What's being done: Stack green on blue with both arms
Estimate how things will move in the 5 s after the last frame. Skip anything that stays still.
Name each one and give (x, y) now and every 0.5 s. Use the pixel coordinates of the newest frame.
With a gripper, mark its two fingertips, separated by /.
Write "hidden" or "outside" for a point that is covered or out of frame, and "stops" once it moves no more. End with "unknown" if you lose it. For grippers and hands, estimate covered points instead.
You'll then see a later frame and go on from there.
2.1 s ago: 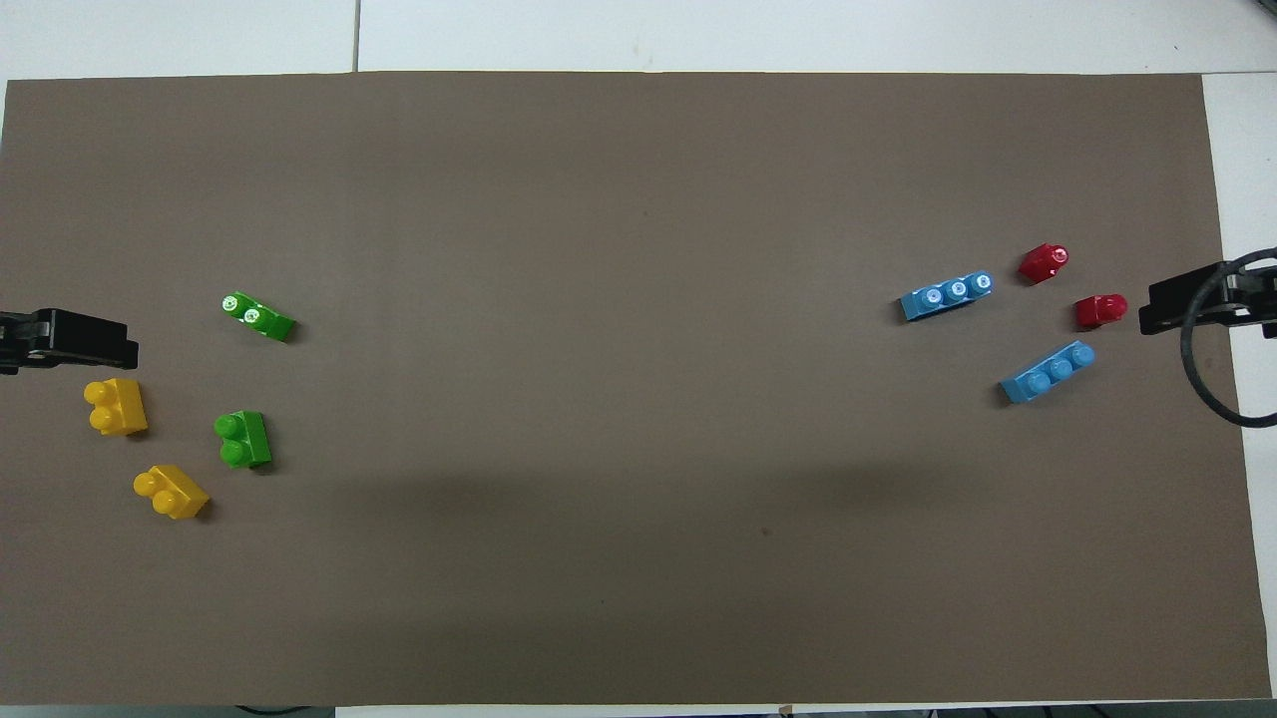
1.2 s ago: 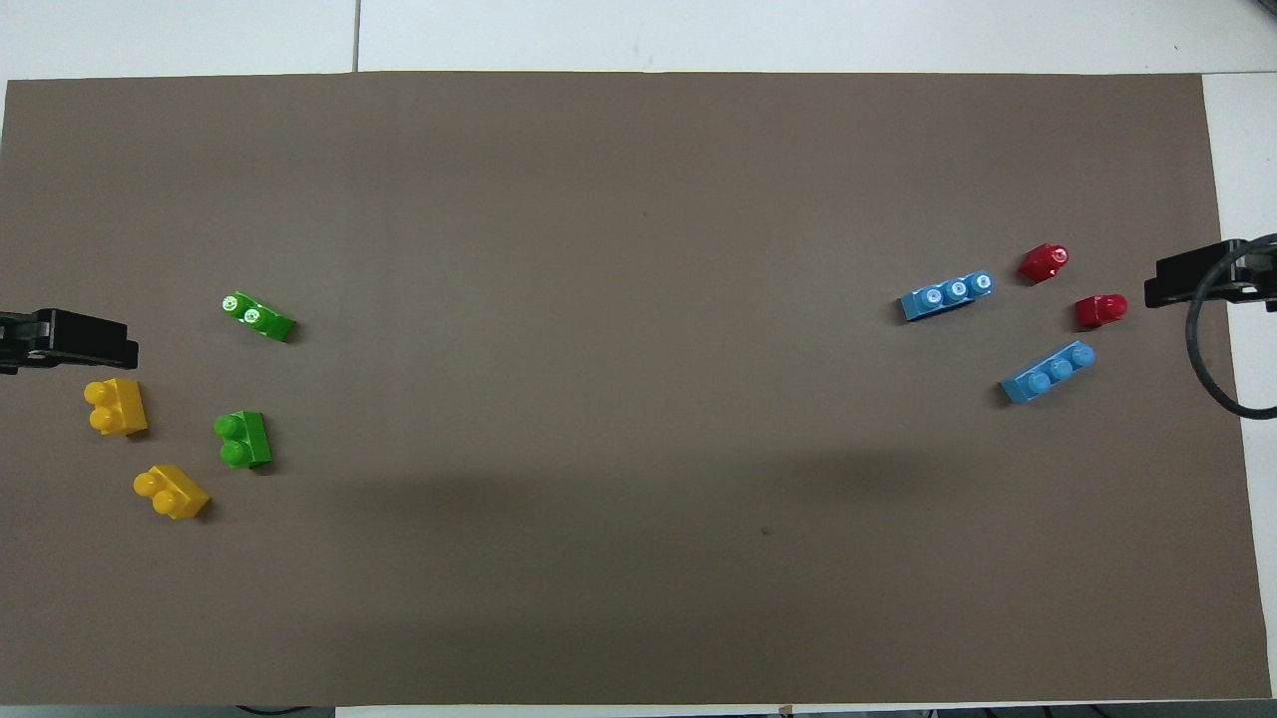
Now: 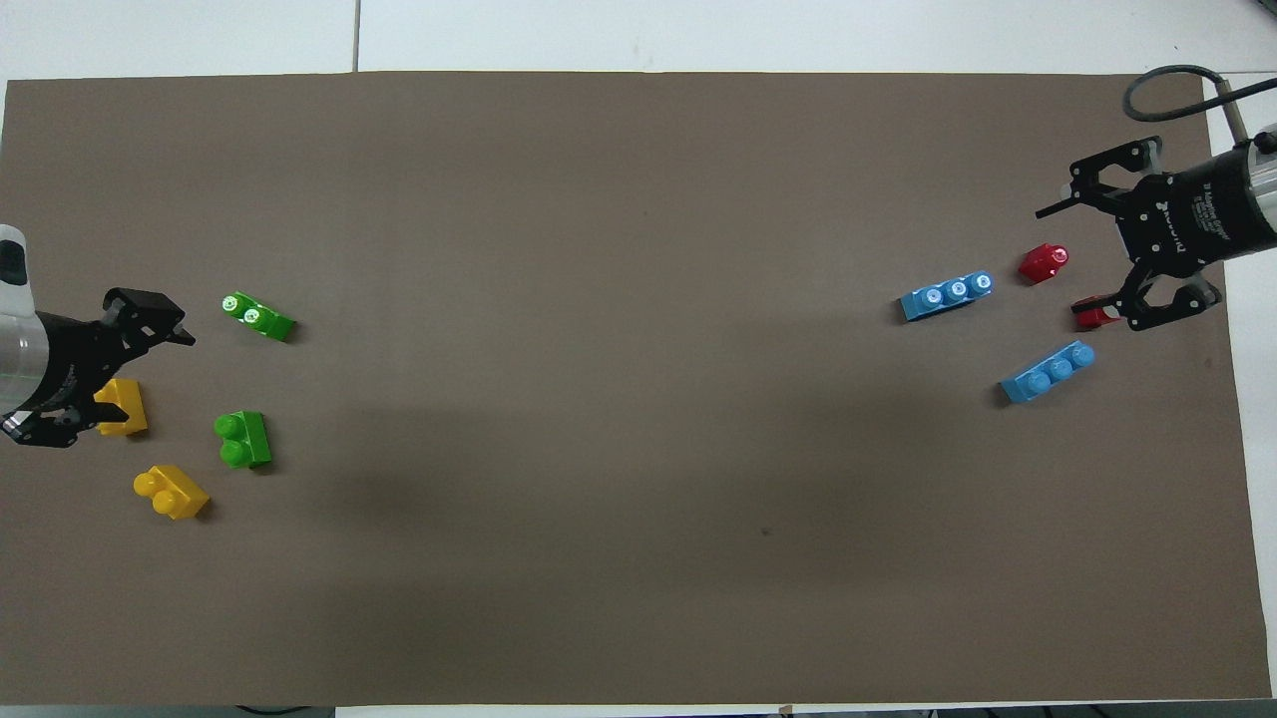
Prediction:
blue three-stud brick: (946, 295) (946, 295) (946, 295) (946, 295) (946, 295) (946, 295) (946, 295) (946, 295) (944, 289) (885, 249) (756, 226)
robot's left gripper: (180, 337)/(116, 407) (212, 303)/(167, 372) (230, 287)/(193, 353) (238, 272)/(208, 337) (252, 276)/(224, 340) (253, 285)/(222, 347) (251, 281)/(223, 344) (254, 281)/(231, 339) (252, 295)/(240, 325) (252, 296)/(243, 320) (237, 300)/(227, 325)
robot's right gripper: (1075, 302)/(1042, 216) (1021, 279)/(997, 205) (993, 278)/(971, 210) (986, 293)/(960, 229) (986, 310)/(959, 249) (989, 320)/(962, 261) (985, 316)/(961, 257) (979, 313)/(961, 267) (974, 298)/(964, 275) (919, 249)/(911, 224) (765, 244)/(761, 215)

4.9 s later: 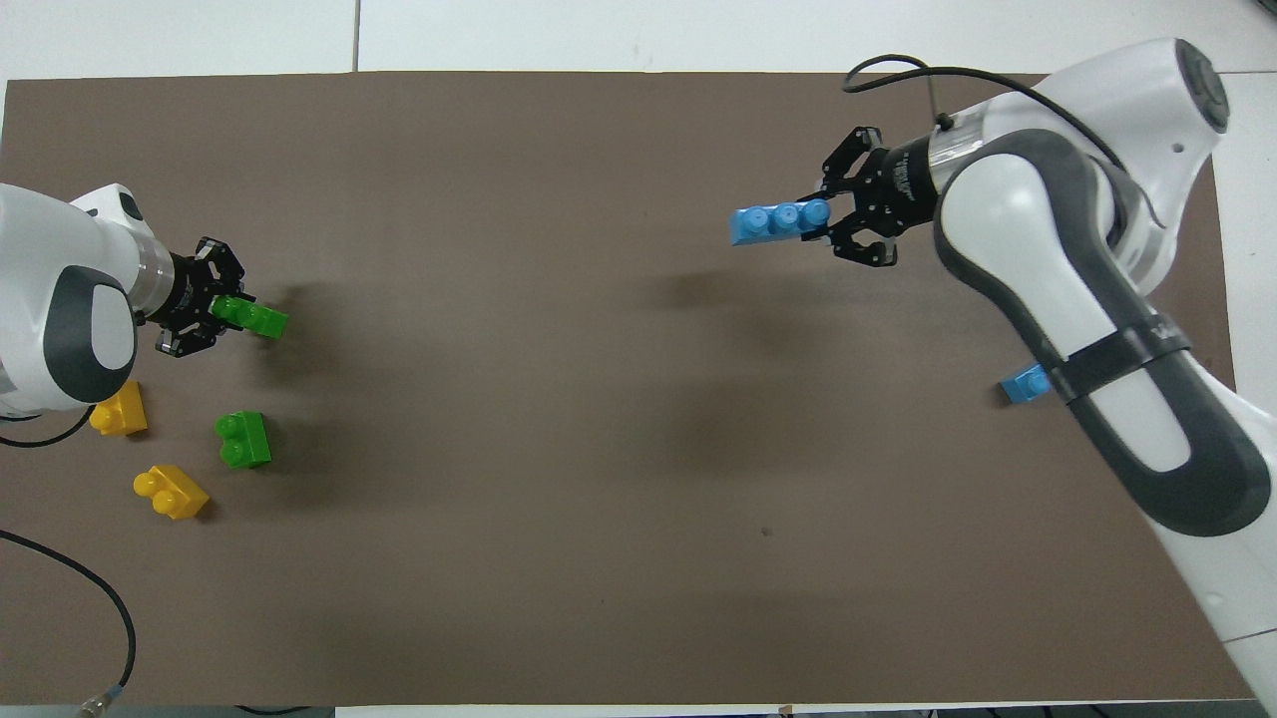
green two-stud brick: (247, 315) (232, 319) (281, 320) (413, 321) (512, 334) (565, 351) (593, 368) (604, 367) stops
blue three-stud brick: (780, 221) (698, 246) (646, 289) (627, 334) (620, 358) stops
robot's left gripper: (246, 297)/(236, 321) (221, 304)/(212, 331) (302, 295)/(303, 325) (422, 305)/(424, 335) (498, 327)/(501, 356) (550, 340)/(553, 368) (575, 358)/(578, 385) (583, 357)/(585, 384) (580, 355)/(583, 381) (581, 354)/(583, 380) (576, 334)/(578, 393)
robot's right gripper: (814, 234)/(809, 205) (687, 285)/(687, 257) (656, 336)/(657, 310) (646, 363)/(646, 337) (650, 372)/(649, 346) stops

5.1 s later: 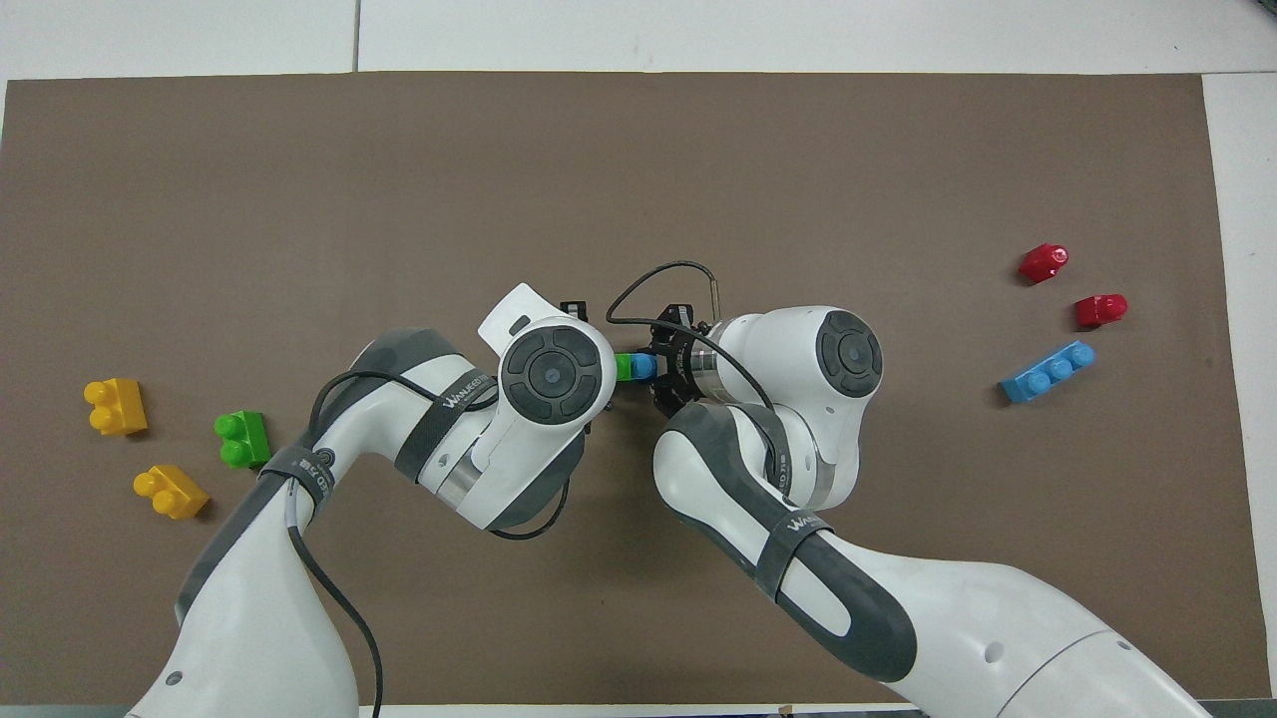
robot's left gripper: (574, 330)/(577, 395) (535, 301)/(528, 373) (458, 265)/(436, 335) (391, 255)/(350, 319) (315, 259)/(250, 308) (263, 256)/(180, 283) (223, 268)/(128, 274) (200, 294)/(99, 296) (196, 309)/(94, 313) (174, 353)/(70, 362) (179, 360)/(74, 367)
robot's right gripper: (646, 377)/(644, 352) (650, 393)/(647, 337) (668, 385)/(667, 315) (812, 343)/(796, 268) (983, 316)/(925, 261) (1085, 307)/(1001, 278) (1179, 327)/(1076, 312) (1237, 348)/(1126, 337) (1254, 349)/(1141, 337) (1254, 348)/(1141, 338) (1264, 347)/(1149, 339)

